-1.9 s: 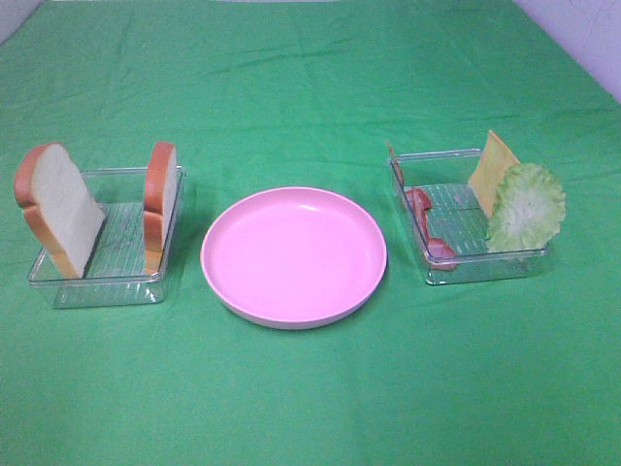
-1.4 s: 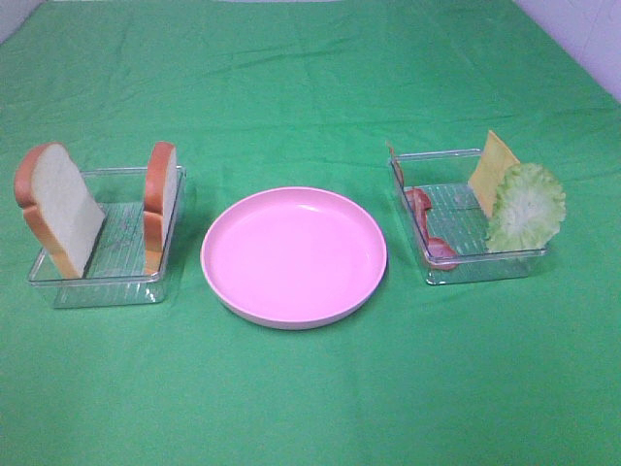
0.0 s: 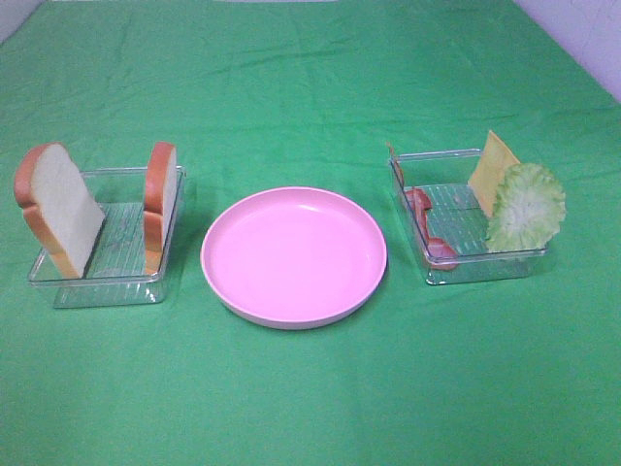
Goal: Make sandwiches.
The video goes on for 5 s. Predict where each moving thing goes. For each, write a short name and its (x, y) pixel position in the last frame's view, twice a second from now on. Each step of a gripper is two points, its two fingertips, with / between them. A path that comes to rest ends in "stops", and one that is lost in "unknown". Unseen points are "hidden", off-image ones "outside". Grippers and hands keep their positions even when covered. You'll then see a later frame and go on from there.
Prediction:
white bread slice: (160, 206) (160, 206) (160, 206) (160, 206) (160, 206) (160, 206) (160, 206) (150, 202) (145, 175) (185, 144) (251, 189)
left gripper: outside outside outside outside (20, 143)/(109, 148) (66, 183)/(151, 190) (107, 199)/(175, 205) (129, 187)/(157, 194) (117, 155)/(146, 162) (146, 134)/(169, 129) (213, 184)/(234, 176)

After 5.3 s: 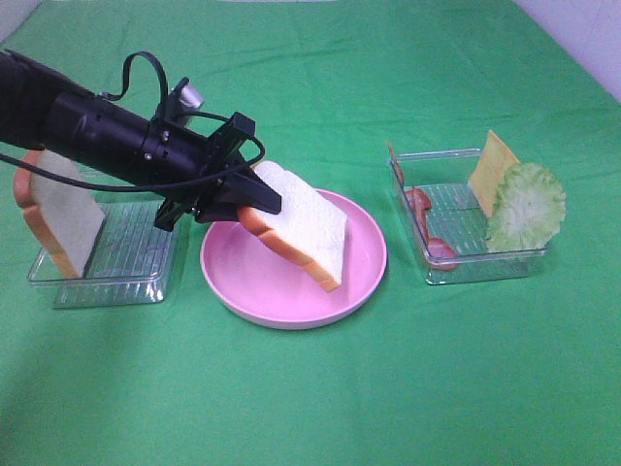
white bread slice: (296, 223) (301, 232) (307, 241) (298, 250) (289, 257) stops
left gripper: (260, 221)/(279, 212) (269, 230)/(288, 218) (277, 239)/(297, 225) (249, 233)/(292, 221) (210, 213)/(278, 206) (143, 128)/(218, 139) outside outside outside outside outside

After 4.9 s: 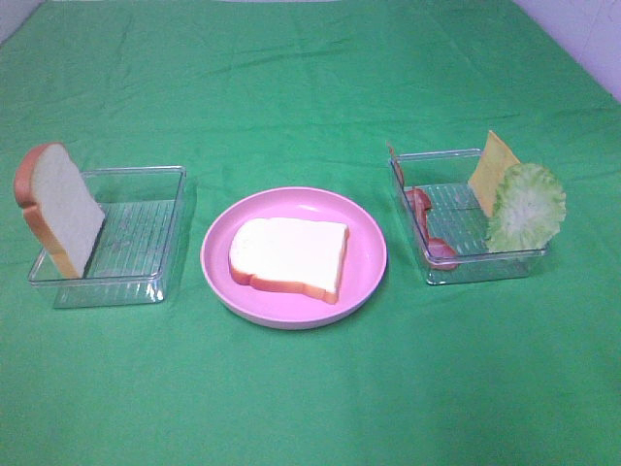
green lettuce leaf: (526, 210) (526, 210) (526, 210) (526, 210) (527, 210) (532, 202) (520, 158) (417, 128) (286, 166) (245, 210) (249, 236)
right gripper: outside (573, 175)/(619, 182) (545, 172)/(605, 175) (527, 185)/(586, 186) (528, 192)/(563, 192) (539, 192)/(545, 193) (525, 141)/(530, 144) (418, 110)/(423, 114) (284, 148)/(289, 153) (244, 191)/(248, 197) (255, 217)/(259, 223)

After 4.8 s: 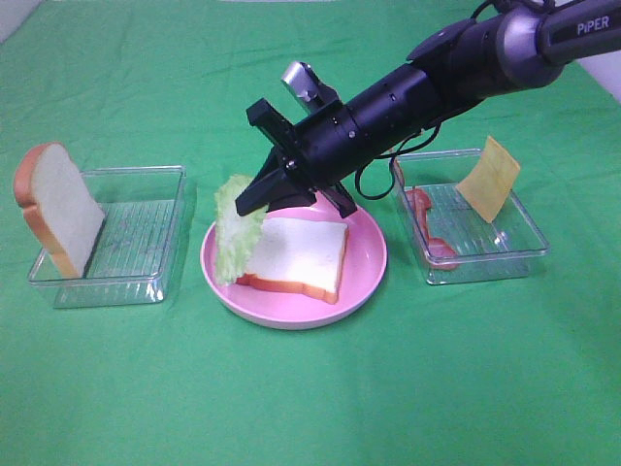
green lettuce leaf: (238, 228) (266, 247) (282, 253) stops
bacon strip: (429, 231) (429, 231) (429, 231) (429, 231) (429, 231) (429, 231) (429, 231) (430, 231) (432, 231) (430, 218) (396, 162)
right gripper: (238, 209)/(242, 216) (279, 230)/(285, 234) (302, 241)/(329, 238) (312, 182)/(360, 185) (334, 159)/(395, 163) (374, 190)/(435, 185) (397, 207)/(450, 199) (406, 210)/(441, 205) (416, 214)/(434, 210) (425, 201)/(432, 200) (394, 136)/(402, 136)

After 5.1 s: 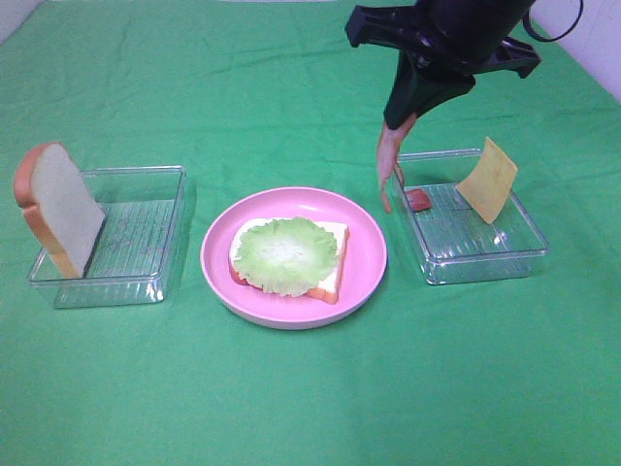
bacon strip: (391, 154) (306, 175) (244, 201) (217, 210) (221, 224) (267, 244) (289, 253) stops
right gripper: (390, 127)/(398, 127) (300, 142)/(306, 146) (237, 164)/(242, 169) (215, 176)/(220, 180) (229, 194)/(236, 198) (276, 211)/(296, 214) (320, 199)/(355, 200) (361, 161)/(413, 160) (378, 148)/(434, 147) (373, 159)/(422, 156) (380, 165)/(410, 164)

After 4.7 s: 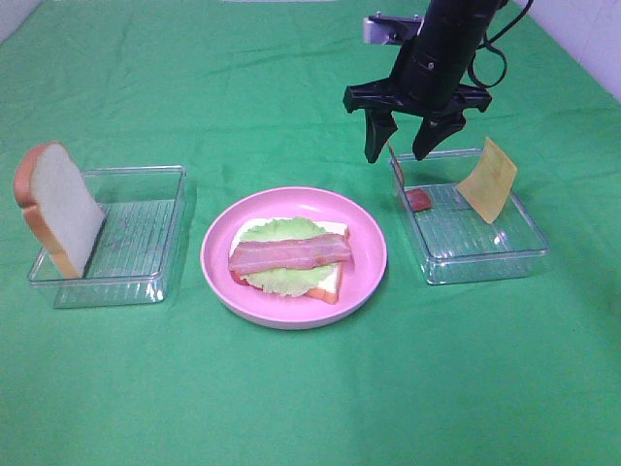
bacon strip: (407, 185) (407, 185) (405, 178) (385, 140) (326, 136) (238, 219) (244, 223) (275, 224) (289, 232) (302, 240) (305, 242)
right gripper: (372, 162)/(418, 159) (384, 167)/(406, 166) (393, 162)/(400, 162) (381, 120)/(388, 123) (325, 114)/(331, 119) (228, 198)/(234, 202) (263, 214)/(271, 217) (308, 220)/(318, 221) (367, 171)/(406, 176) (428, 118)/(496, 128) (497, 117)/(568, 125)

